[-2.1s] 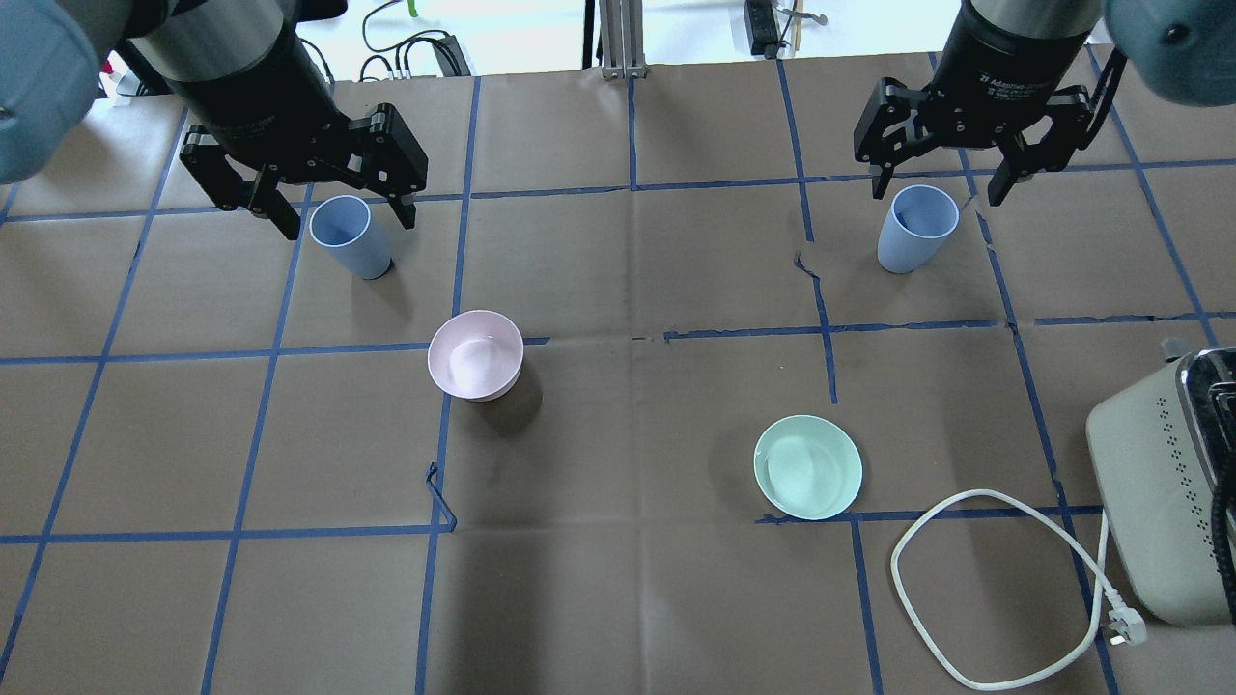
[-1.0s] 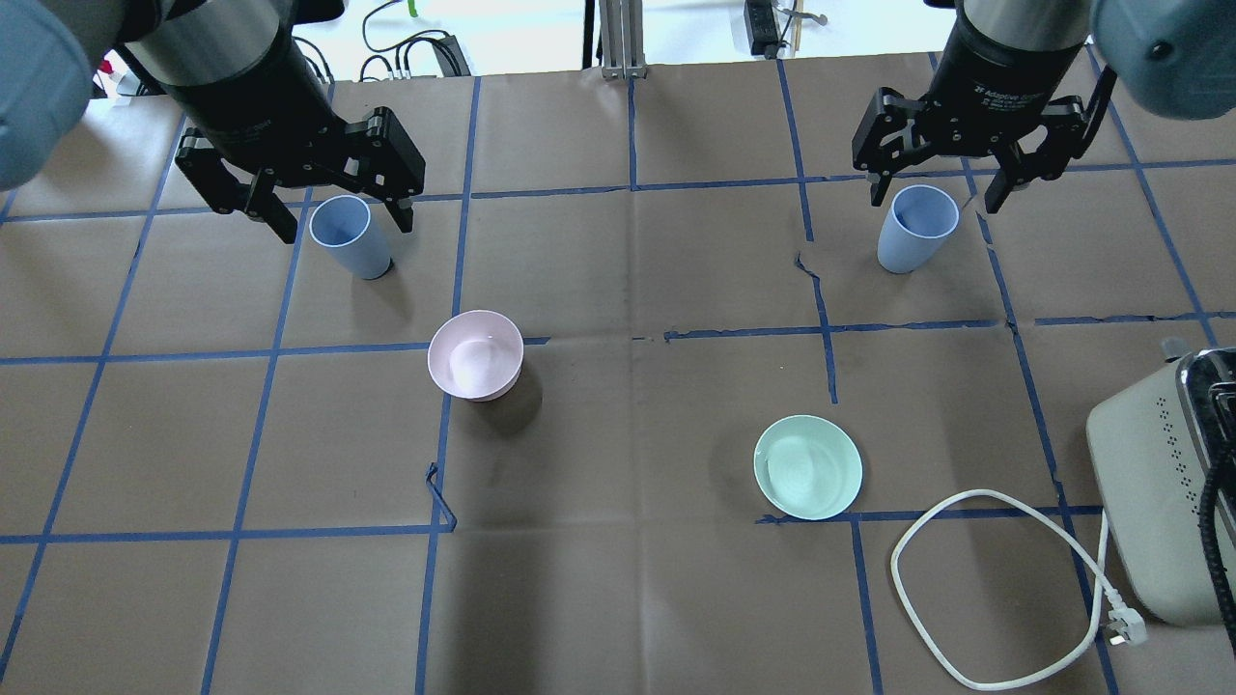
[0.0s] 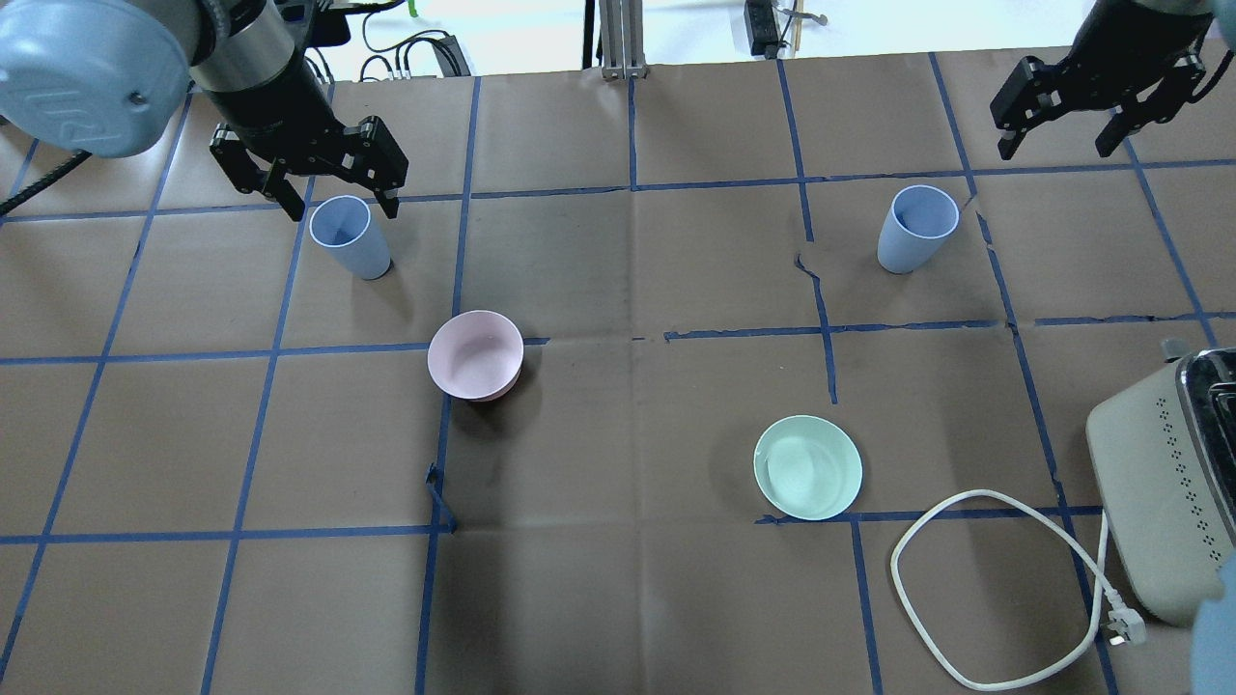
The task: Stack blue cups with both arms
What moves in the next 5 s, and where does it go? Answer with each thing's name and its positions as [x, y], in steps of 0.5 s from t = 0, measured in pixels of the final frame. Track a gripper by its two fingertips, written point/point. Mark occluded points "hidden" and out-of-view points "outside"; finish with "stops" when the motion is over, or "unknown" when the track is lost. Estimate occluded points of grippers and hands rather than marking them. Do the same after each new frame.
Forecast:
blue cup: [352, 237] [352, 237] [352, 237] [352, 237] [354, 237] [385, 229] [489, 212] [584, 220] [637, 224] stops
blue cup: [915, 228] [915, 228] [915, 228] [915, 228] [916, 228] [921, 223] [933, 198] [959, 161] [972, 141] [966, 140] [926, 129]
robot's left gripper: [304, 216]/[390, 212] [320, 207]/[395, 203] [332, 227]/[402, 226] [351, 237]/[412, 236] [369, 244]/[401, 244] [402, 223]/[405, 223] [527, 204]/[530, 204] [629, 216]/[632, 215] [643, 222]/[664, 219] [589, 197]/[661, 188] [449, 203]/[535, 202]
robot's right gripper: [1006, 151]/[1097, 149] [972, 175]/[1051, 174] [941, 205]/[1013, 205] [927, 212]/[997, 214] [930, 225]/[980, 226] [952, 226]/[957, 226] [969, 186]/[973, 186] [1011, 134]/[1016, 134] [1017, 131]/[1022, 131] [1014, 130]/[1018, 130] [966, 123]/[971, 123]

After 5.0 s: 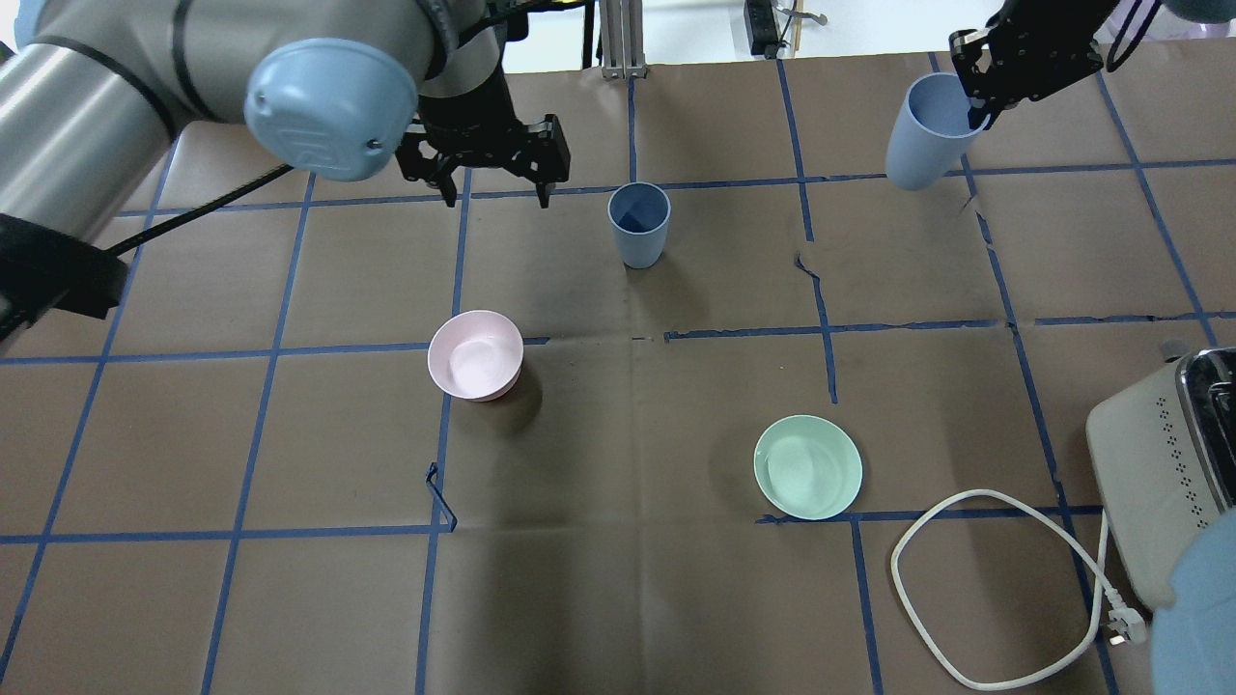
blue cup: [933, 129] [805, 116] [687, 135] [638, 162] [637, 181] [636, 190] stops
robot's left gripper: [460, 201]/[545, 200] [314, 218]/[416, 210] [297, 219]/[402, 210] stops
robot's right gripper: [973, 123]/[978, 123] [838, 112]/[843, 112] [697, 127]/[702, 128] [670, 165]/[674, 166] [669, 178]/[673, 179] [668, 191]/[672, 192] [659, 191]/[677, 194] [647, 151]/[712, 163] [742, 114]/[828, 122] [869, 156]/[969, 160] [887, 169]/[990, 173]

